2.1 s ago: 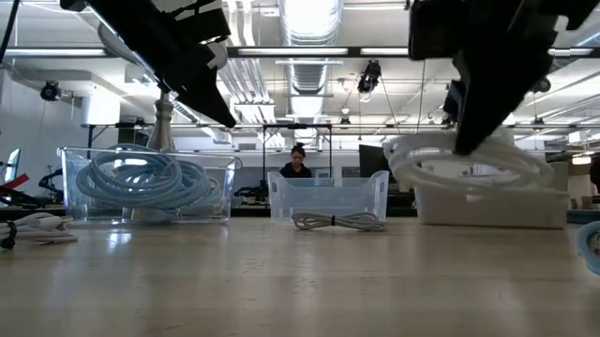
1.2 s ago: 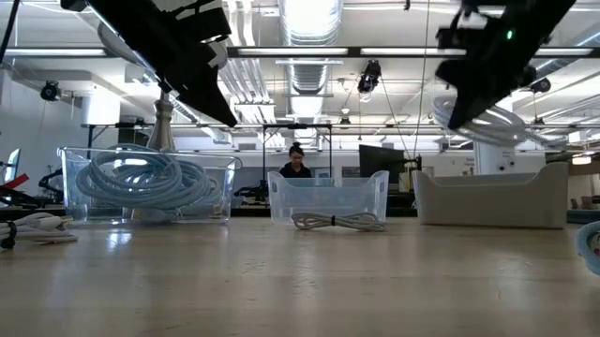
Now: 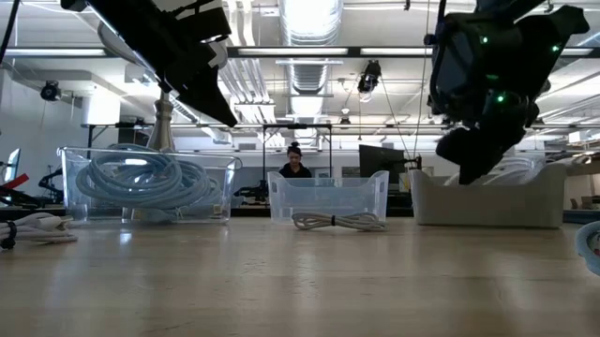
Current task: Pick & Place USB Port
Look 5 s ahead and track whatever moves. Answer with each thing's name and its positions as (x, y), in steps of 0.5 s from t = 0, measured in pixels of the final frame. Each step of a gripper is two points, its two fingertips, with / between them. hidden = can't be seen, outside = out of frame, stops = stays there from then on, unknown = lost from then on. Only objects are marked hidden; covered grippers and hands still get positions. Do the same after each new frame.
white coiled cable: hidden hidden hidden hidden hidden hidden hidden hidden hidden (94, 136) (247, 156)
pale lilac bundled USB cable: (26, 230) (26, 230) (26, 230) (26, 230) (26, 230) (26, 230) (26, 230) (49, 231) (78, 231) (107, 231) (107, 231)
robot's left gripper: (228, 118)/(234, 121) (232, 117)/(235, 119) (163, 116)/(150, 107) outside outside outside outside outside outside (126, 108)/(125, 108) (232, 118)/(232, 118)
robot's right gripper: (463, 181)/(471, 173) (438, 140)/(448, 135) (420, 123)/(429, 120) (424, 127)/(432, 124) (423, 127)/(431, 124) (422, 127)/(430, 123) (421, 127)/(429, 123) (421, 126)/(428, 123) (409, 121)/(417, 119) (381, 105)/(385, 108) (358, 79)/(359, 88)

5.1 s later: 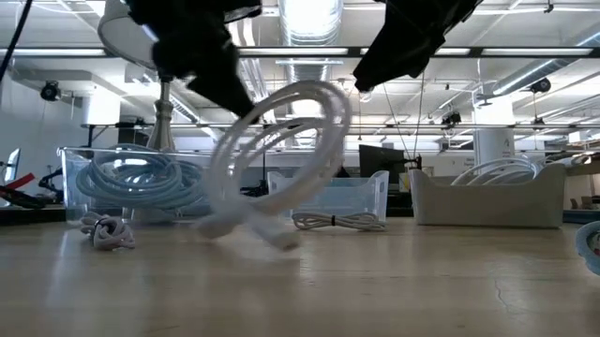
white coiled cable: (277, 160) (331, 139) (331, 141) (337, 137) (343, 133) (346, 130) (350, 127) (374, 124) (413, 120) (451, 116) (473, 133)
robot's left gripper: (256, 117)/(256, 117) (293, 110)/(294, 110) (293, 111)/(293, 111) (298, 102)/(298, 102) (315, 75)/(315, 75) (325, 62)/(325, 62) (322, 66)/(323, 66) (319, 73)/(323, 73) (311, 81)/(318, 84) (301, 100)/(307, 105) (301, 101)/(307, 106)
robot's right gripper: (357, 78)/(359, 87) (361, 68)/(361, 78) (361, 62)/(362, 76) (359, 66)/(361, 78) (369, 90)/(374, 97) (371, 94)/(374, 98) (374, 98)/(374, 98) (385, 103)/(385, 103) (428, 98)/(428, 98) (480, 94)/(480, 94) (484, 93)/(484, 93)

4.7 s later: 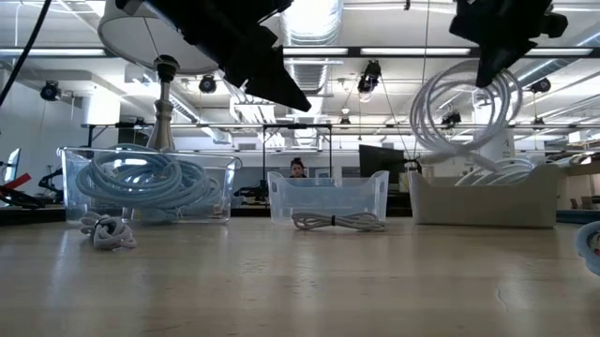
white coiled cable: (466, 114) (478, 145) (471, 176) (469, 183) stops
gray bundled USB cable: (338, 222) (338, 222) (338, 222) (338, 222) (338, 222) (338, 222) (338, 221) (336, 203) (334, 134) (321, 182) (317, 210)
robot's left gripper: (301, 101)/(306, 107) (301, 101)/(307, 106) (301, 101)/(307, 106) (299, 107)/(304, 112) (310, 125)/(313, 125) (322, 196)/(328, 204) (315, 224)/(320, 231) (321, 209)/(321, 209) (319, 141)/(319, 141) (307, 180)/(307, 180) (302, 188)/(306, 189)
robot's right gripper: (479, 86)/(479, 86) (495, 118)/(495, 118) (494, 130)/(502, 127) (464, 107)/(475, 105) (421, 98)/(428, 100) (422, 114)/(429, 114) (423, 121)/(430, 120) stops

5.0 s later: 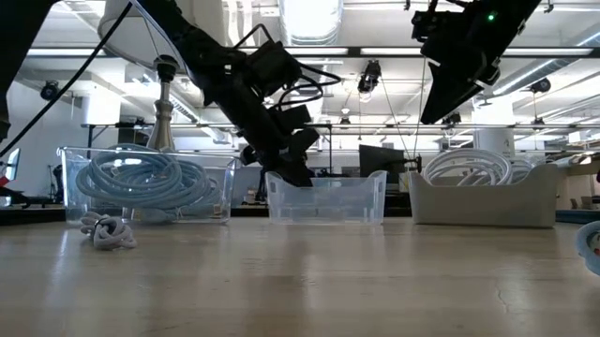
pale lilac bundled USB cable: (107, 231) (107, 231) (107, 231) (107, 231) (115, 231) (143, 231) (161, 231) (221, 190) (319, 123) (329, 152) (340, 181)
robot's left gripper: (302, 188)/(306, 189) (321, 143)/(327, 144) (250, 128)/(243, 127) (130, 172)/(108, 170) (112, 218)/(87, 219) (158, 205)/(136, 209) (164, 232)/(142, 241) (192, 217)/(189, 218) (315, 125)/(316, 126) (326, 144)/(328, 145) (344, 182)/(346, 182)

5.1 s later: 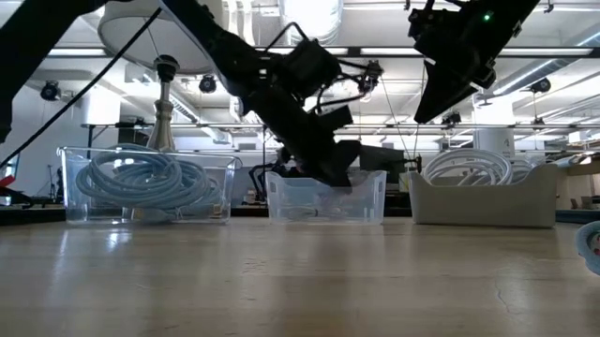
pale lilac bundled USB cable: (342, 186) (343, 213) stops
light blue bundled USB cable: (592, 248) (592, 248) (592, 248) (592, 248) (592, 248) (592, 248) (594, 246) (591, 246) (518, 176) (398, 131) (348, 141)
robot's left gripper: (342, 190)/(345, 191) (335, 196)/(341, 199) (336, 155)/(343, 156) (317, 105)/(321, 104) (299, 132)/(303, 131) (303, 128)/(308, 126) (305, 126)/(309, 125) (305, 126)/(310, 125) (307, 123)/(311, 121) (302, 92)/(305, 88) (286, 85)/(289, 83)
robot's right gripper: (418, 121)/(421, 121) (418, 122)/(421, 121) (417, 121)/(421, 121) (425, 114)/(428, 118) (497, 112)/(497, 131) outside outside outside (485, 177)/(484, 177) (367, 90)/(367, 90) (335, 147)/(335, 146)

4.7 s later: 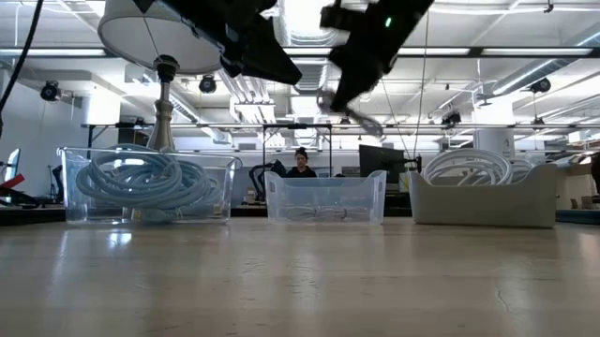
light blue bundled USB cable: (350, 112) (348, 160) (345, 197) (343, 208) stops
robot's left gripper: (296, 82)/(299, 79) (282, 89)/(285, 88) (281, 90)/(283, 89) (279, 81)/(282, 79) (248, 59)/(251, 56) (198, 64)/(199, 61) (178, 71)/(178, 67) (167, 75)/(165, 72) (155, 76)/(152, 72) (154, 91)/(151, 88) (156, 105)/(153, 103)
robot's right gripper: (338, 104)/(339, 104) (338, 162)/(338, 161) (339, 184)/(340, 181) (340, 171)/(342, 164) (373, 105)/(373, 104) (419, 77)/(416, 81) (452, 48)/(447, 55) (474, 40)/(467, 48) (482, 56)/(474, 63) (490, 69)/(483, 75) (492, 73)/(484, 79)

